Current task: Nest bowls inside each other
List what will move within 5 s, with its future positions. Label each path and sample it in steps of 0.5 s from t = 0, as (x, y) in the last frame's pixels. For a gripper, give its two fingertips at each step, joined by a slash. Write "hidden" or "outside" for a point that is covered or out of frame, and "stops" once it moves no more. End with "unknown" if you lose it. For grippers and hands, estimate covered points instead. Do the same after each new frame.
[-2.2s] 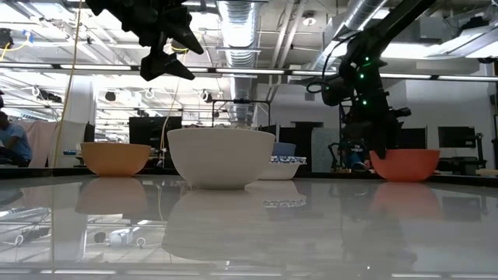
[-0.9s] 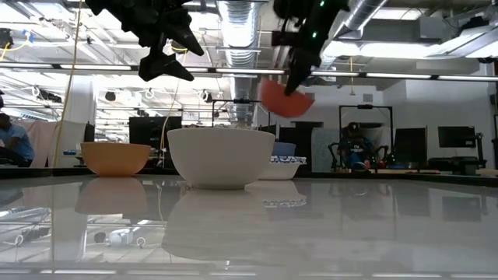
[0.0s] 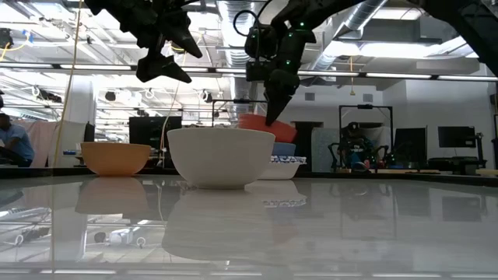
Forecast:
red bowl: (266, 131) (267, 136) (268, 144) stops
orange bowl: (115, 159) (115, 159) (115, 159) (115, 159) (115, 159) (116, 158) (116, 158) (132, 143) (152, 124) (197, 60) (205, 36)
robot's left gripper: (191, 79)/(200, 57) (191, 79)/(200, 56) (191, 79)/(200, 56) (189, 82)/(199, 61) (138, 119)/(151, 115) (131, 132)/(142, 135) (127, 151)/(133, 156) (130, 156)/(131, 156) (159, 116)/(159, 116) (186, 60)/(186, 60) (195, 48)/(195, 48)
robot's right gripper: (268, 126)/(268, 126) (268, 126)/(268, 126) (269, 137)/(269, 138) (269, 110)/(269, 111) (282, 34)/(284, 40) (291, 5)/(292, 13) (301, 9)/(303, 16) (306, 4)/(309, 10) (329, 22)/(337, 26) (321, 24)/(330, 29) (285, 8)/(294, 14)

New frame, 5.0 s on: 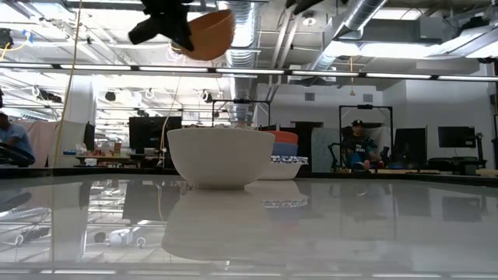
orange bowl: (205, 36) (227, 41) (239, 40) (242, 35) (245, 35) (252, 41) (255, 70) (263, 100) (267, 115) (267, 122) (268, 131)
robot's left gripper: (195, 48)/(195, 48) (216, 61)/(216, 61) (223, 55)/(223, 55) (225, 53)/(225, 53) (229, 48)/(229, 49) (240, 45)/(238, 49) (233, 14)/(235, 26) outside outside outside outside
robot's right gripper: (285, 8)/(294, 14) outside outside/(268, 5) outside/(268, 3) (258, 20)/(264, 23) (269, 36)/(270, 36) (278, 61)/(278, 61) (278, 99)/(278, 99) (284, 122)/(284, 122) (292, 128)/(292, 128) (293, 129)/(294, 130)

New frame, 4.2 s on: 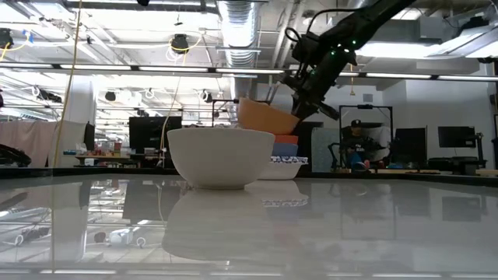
orange bowl: (267, 117) (268, 126) (269, 134) (269, 140) stops
robot's left gripper: outside outside outside (190, 1)/outside outside outside outside outside outside stops
robot's right gripper: (287, 125)/(287, 125) (293, 129)/(294, 129) (293, 129)/(295, 130) (287, 124)/(298, 131) (278, 84)/(286, 90) (318, 23)/(322, 36) (443, 10)/(437, 32) outside outside outside outside

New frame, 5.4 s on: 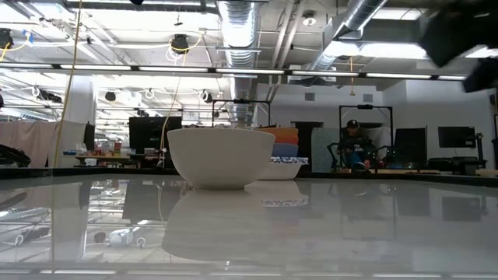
pink bowl: hidden (356, 101) (308, 71) (278, 64) (270, 84) (275, 94) (273, 105) (272, 115) (271, 123) (269, 130) (271, 135)
robot's left gripper: outside (178, 1)/outside (178, 3)/outside (176, 6)/outside (176, 6)/outside (176, 6)/outside (175, 10)/outside (175, 10)/outside (175, 10)/outside (175, 11)/outside (172, 15)/outside
robot's right gripper: outside (383, 112)/(383, 112) (324, 80)/(324, 80) (294, 81)/(294, 81) (285, 100)/(286, 100) (289, 107)/(289, 107) (287, 118)/(287, 118) (288, 127)/(289, 127) (290, 130)/(291, 130) (285, 127)/(294, 132) (286, 126)/(296, 132)

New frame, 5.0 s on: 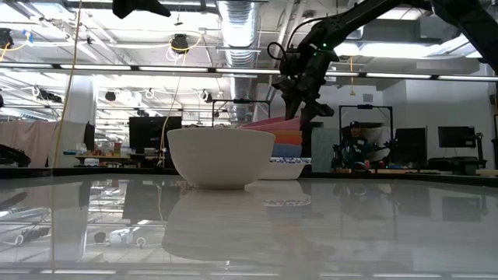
plain white bowl: (221, 158) (221, 158) (221, 158) (221, 158) (221, 158) (221, 158) (221, 158) (227, 155) (236, 151) (248, 122) (260, 105)
robot's right gripper: (286, 126)/(296, 132) (285, 127)/(299, 134) (285, 124)/(299, 131) (273, 88)/(283, 95) (221, 31)/(225, 45) (224, 87)/(229, 94) (237, 126)/(241, 130) (255, 155)/(257, 156) (261, 158)/(262, 158) (258, 133)/(259, 133) (265, 72)/(265, 73)

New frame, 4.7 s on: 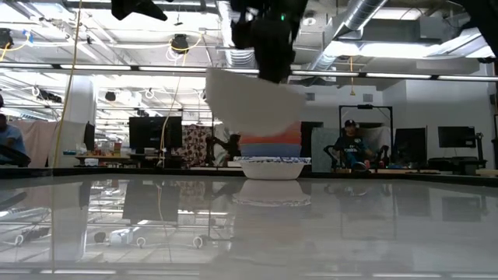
plain white bowl: (254, 103) (263, 105) (273, 107) (272, 108) (272, 119) (274, 123) (271, 131) stops
robot's left gripper: (168, 19)/(173, 3) (168, 19)/(173, 3) (168, 19)/(173, 4) (168, 20)/(173, 4) (168, 20)/(173, 4) (168, 20)/(173, 4) (168, 20)/(173, 4) (167, 18)/(171, 2) (134, 19)/outside (46, 11)/outside outside
robot's right gripper: (262, 105)/(262, 105) (277, 75)/(277, 75) (293, 106)/(294, 106) (291, 107)/(291, 107) (291, 117)/(292, 117) (294, 120)/(294, 121) (289, 125)/(294, 127) (282, 117)/(293, 121) (279, 103)/(290, 109) stops

